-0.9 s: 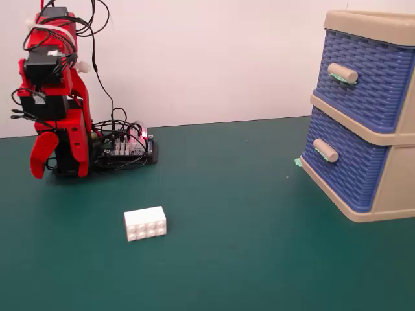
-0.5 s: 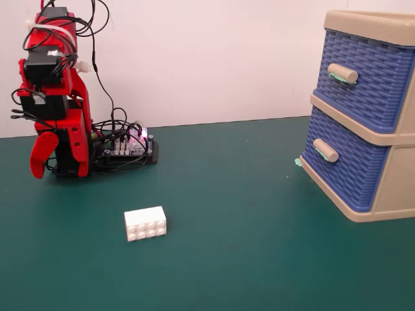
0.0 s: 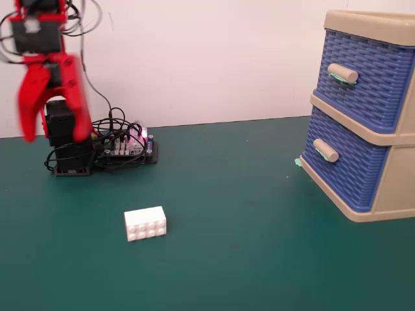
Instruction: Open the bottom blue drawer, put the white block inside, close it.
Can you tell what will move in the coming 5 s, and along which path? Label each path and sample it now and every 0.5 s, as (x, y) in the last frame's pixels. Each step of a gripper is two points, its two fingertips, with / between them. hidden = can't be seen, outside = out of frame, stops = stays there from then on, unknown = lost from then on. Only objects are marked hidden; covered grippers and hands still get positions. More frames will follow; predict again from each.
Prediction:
blue drawer with beige handle: (372, 155) (372, 155) (372, 155) (372, 155) (372, 155) (356, 156) (336, 156) (327, 157) (320, 157) stops
gripper: (35, 156)/(71, 153) (215, 165)/(235, 143) (291, 166)/(292, 138) (328, 167)/(326, 140) (339, 154)/(340, 141) (340, 153)/(341, 145) (257, 146)/(257, 144) (223, 140)/(232, 115) (111, 147)/(140, 138) (136, 207)/(141, 195) (131, 230)/(137, 209)

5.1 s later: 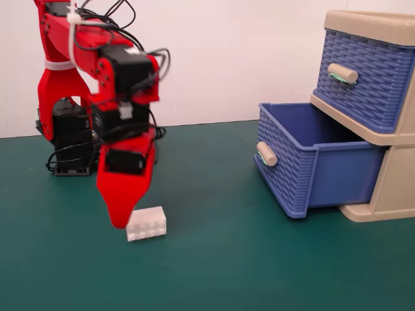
white block: (145, 224) (145, 224) (145, 224) (153, 226) (175, 201) (259, 117) (309, 119) hidden hidden hidden hidden
blue drawer with beige handle: (320, 157) (320, 157) (320, 157) (320, 157) (320, 157) (320, 157) (320, 157) (320, 157) (320, 157) (342, 157) (364, 156)
gripper: (135, 236)/(140, 214) (163, 257)/(165, 234) (145, 257)/(151, 234) (152, 250)/(155, 238) (153, 220)/(158, 210) (270, 87)/(282, 76) (314, 95)/(324, 82) (245, 65)/(269, 45) (235, 147)/(262, 137) (314, 157)/(332, 139) (320, 154)/(339, 135)

